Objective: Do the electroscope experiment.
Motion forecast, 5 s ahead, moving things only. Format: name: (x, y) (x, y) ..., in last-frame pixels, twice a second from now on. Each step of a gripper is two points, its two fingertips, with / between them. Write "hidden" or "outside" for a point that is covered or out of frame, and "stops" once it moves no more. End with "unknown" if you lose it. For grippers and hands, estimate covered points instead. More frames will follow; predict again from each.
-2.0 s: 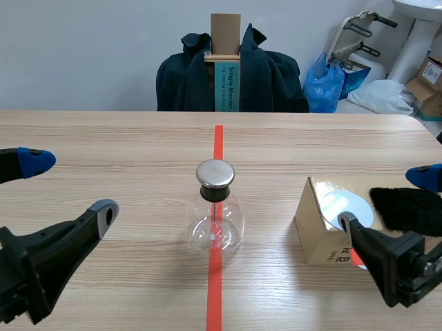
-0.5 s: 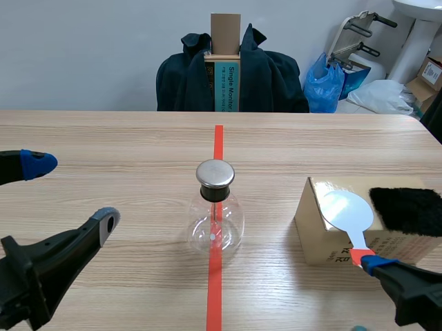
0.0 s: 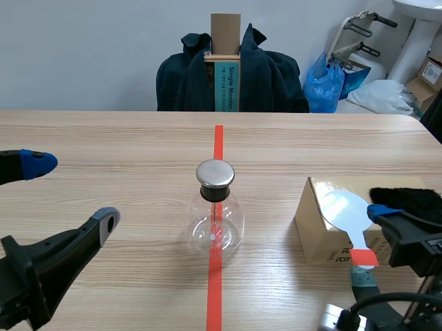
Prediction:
white round paddle with red-taped handle: (350, 222) (350, 220) (368, 187) (413, 114) hidden hidden (419, 8) (301, 66) (278, 157) (247, 164) (222, 177)
robot's left gripper: (48, 163)/(106, 206) (48, 163)/(106, 206) (48, 163)/(106, 206) (74, 210)/(74, 210) (111, 221)/(111, 221) (169, 231)/(169, 231) stops
robot's right gripper: (354, 270)/(372, 216) (361, 258)/(371, 231) (366, 246)/(366, 245) (421, 216)/(421, 215) outside outside (431, 38)/(433, 36) (308, 116)/(309, 115) (298, 177)/(299, 176) (266, 189)/(266, 188) (249, 201)/(249, 200)

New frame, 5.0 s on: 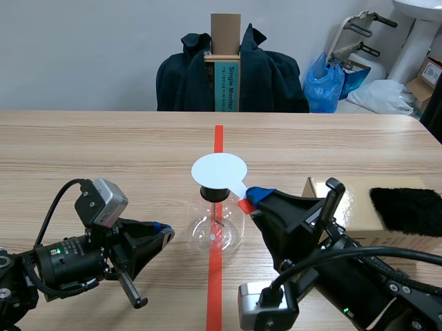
white round paddle with red-taped handle: (222, 177) (225, 175) (280, 153) (273, 155) (239, 165) (222, 174) (244, 164) (323, 130) (395, 70) (439, 54) hidden
robot's left gripper: (168, 230)/(168, 230) (168, 230)/(168, 230) (168, 230)/(168, 230) (168, 230)/(168, 230) (168, 230)/(168, 230) (168, 230)/(168, 230) (168, 230)/(168, 230) (168, 230)/(168, 230) (168, 230)/(168, 230) (168, 230)/(168, 230) (117, 223)/(117, 223)
robot's right gripper: (249, 201)/(249, 200) (252, 199)/(252, 198) (296, 177)/(297, 176) (296, 177)/(296, 176) (259, 191)/(259, 190) (247, 200)/(247, 199) (263, 188)/(264, 188) (331, 167)/(332, 166) (425, 91)/(426, 89) outside outside

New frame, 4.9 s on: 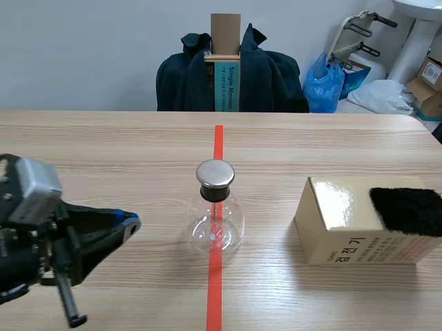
white round paddle with red-taped handle: hidden hidden (435, 197) (422, 208) (389, 212) (431, 213) (401, 211) (414, 214) (422, 215) (430, 217) (434, 208)
robot's left gripper: (133, 220)/(133, 220) (71, 195)/(108, 262) stops
robot's right gripper: outside outside outside (438, 238)/(439, 237) (408, 247)/(409, 247) outside (419, 247)/(420, 246) (433, 249)/(434, 248) outside (440, 252)/(441, 252) (428, 251)/(429, 250)

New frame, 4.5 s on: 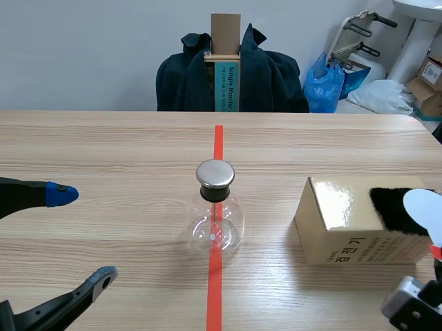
white round paddle with red-taped handle: (430, 217) (434, 208) (439, 199) hidden hidden hidden hidden (385, 3) (288, 83) (260, 168) (258, 158)
robot's left gripper: (70, 197)/(107, 262) (70, 196)/(107, 261) (70, 196)/(107, 261) (70, 196)/(107, 261) (70, 196)/(107, 261) (73, 204)/(104, 260) (164, 221)/(164, 221) (171, 219)/(171, 219) stops
robot's right gripper: (440, 252)/(441, 252) (428, 251)/(429, 250) outside outside outside outside outside (429, 12)/(431, 10) (307, 117)/(308, 116) (279, 191)/(280, 190) (277, 182)/(278, 181)

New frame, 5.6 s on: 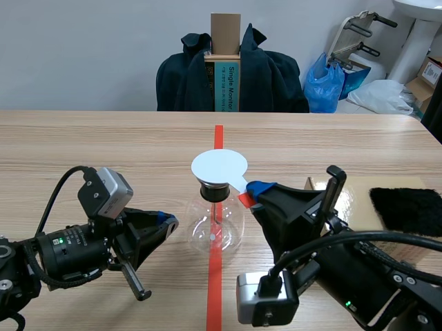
white round paddle with red-taped handle: (222, 172) (219, 176) (269, 154) (275, 152) (224, 172) (228, 170) (235, 167) (242, 163) (246, 162) (230, 169) (231, 169)
robot's right gripper: (250, 195)/(250, 194) (246, 199)/(246, 198) (290, 176)/(291, 175) (294, 175)/(294, 174) (252, 195)/(252, 194) (243, 201)/(243, 200) (296, 174)/(296, 173) (306, 172)/(307, 171) (264, 187)/(264, 186) (255, 193)/(255, 192) (256, 192)/(256, 192)

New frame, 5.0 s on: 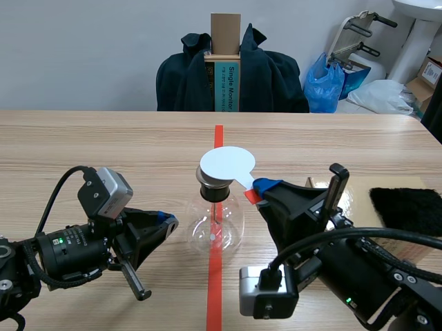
white round paddle with red-taped handle: (231, 169) (231, 169) (252, 160) (301, 148) (275, 155) (227, 171) (232, 172) (270, 158) (288, 151) (230, 172) (221, 175)
robot's right gripper: (256, 192)/(256, 192) (256, 192)/(256, 192) (268, 186)/(268, 185) (322, 169)/(323, 168) (289, 177)/(289, 176) (249, 197)/(249, 196) (247, 198)/(247, 197) (303, 172)/(304, 171) (303, 172)/(303, 172) (250, 196)/(250, 195) (244, 201)/(244, 200)

